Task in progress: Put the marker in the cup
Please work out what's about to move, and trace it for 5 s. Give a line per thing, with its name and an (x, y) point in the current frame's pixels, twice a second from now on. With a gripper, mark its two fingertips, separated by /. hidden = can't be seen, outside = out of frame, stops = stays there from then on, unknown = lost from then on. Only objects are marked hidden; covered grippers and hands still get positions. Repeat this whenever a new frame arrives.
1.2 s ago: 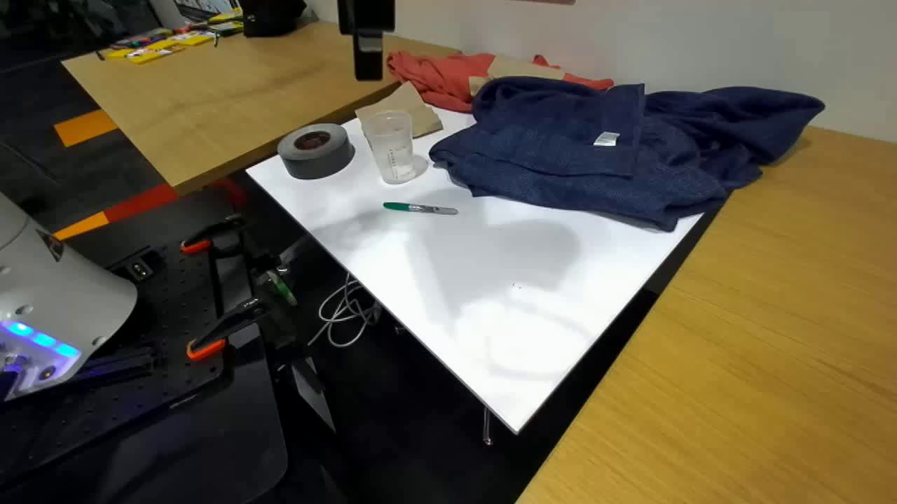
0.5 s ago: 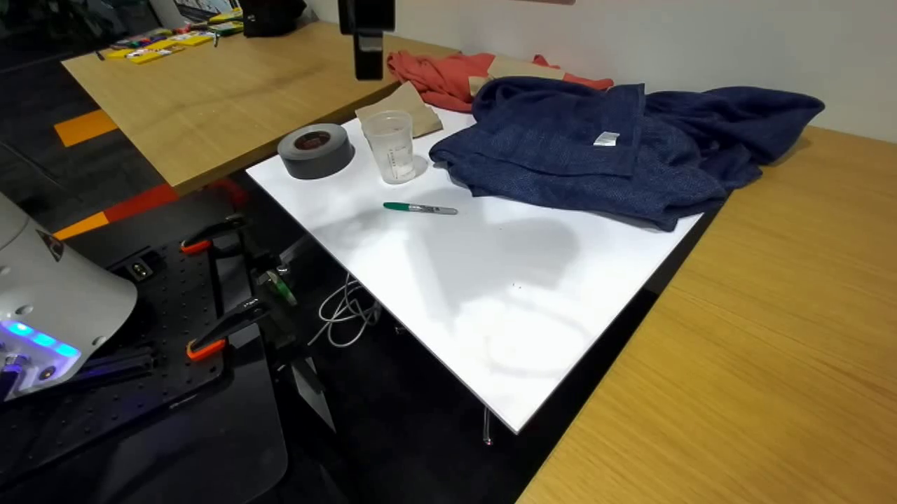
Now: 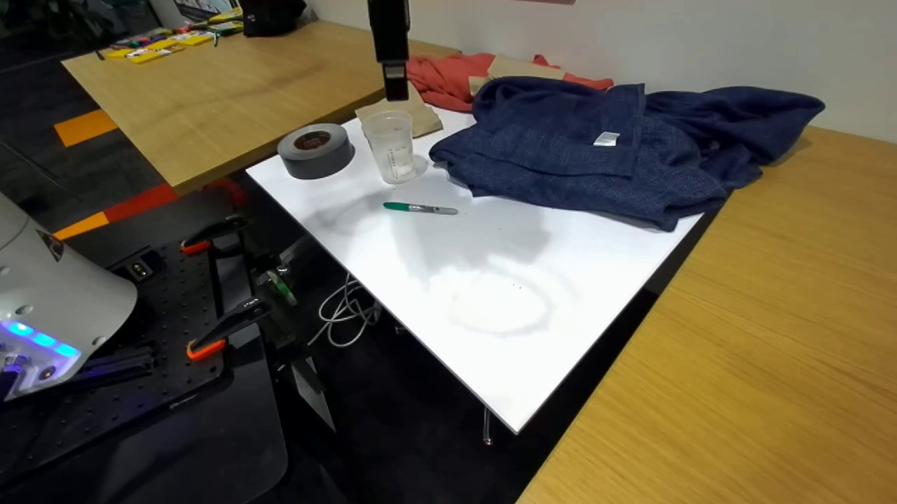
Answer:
green-capped marker: (421, 209) (421, 209) (421, 209) (421, 209) (421, 209) (421, 207) (426, 195) (425, 158) (391, 107) (364, 80) (361, 65)
gripper: (401, 97)/(396, 62) (416, 137)/(423, 100) (424, 185)/(435, 151) (429, 207)/(441, 176) (432, 219)/(444, 192) (443, 216)/(447, 205) (451, 208)/(452, 204) (461, 154)/(460, 150) (424, 93)/(420, 90) (391, 54)/(385, 53) (388, 55)/(382, 53)

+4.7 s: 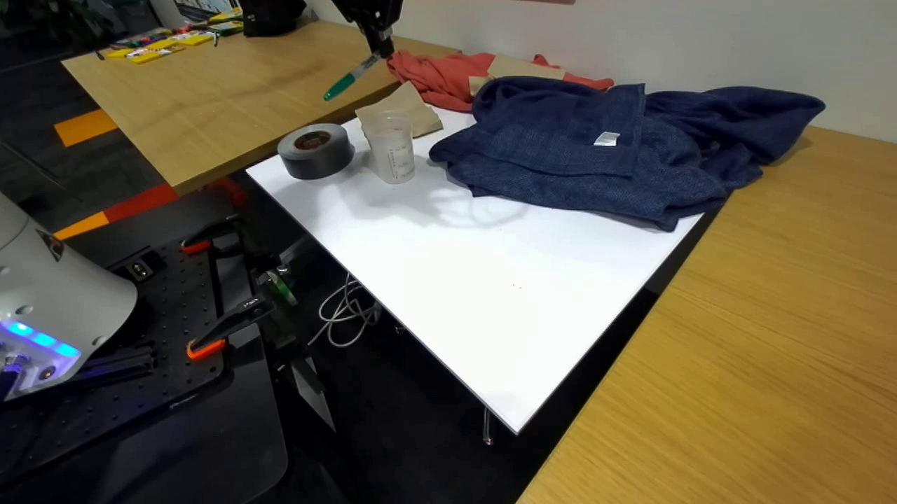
green-capped marker: (356, 73) (365, 58) (374, 42) (380, 32) (379, 45) (376, 72) (378, 76) hidden hidden (391, 150) (391, 151)
gripper: (388, 54)/(382, 53) (393, 48)/(387, 47) (394, 20)/(387, 20) outside (376, 9)/(368, 10) (369, 35)/(361, 36) (365, 37)/(358, 39) (372, 54)/(365, 55) (377, 78)/(370, 79) (387, 103)/(375, 104) (405, 92)/(365, 96)

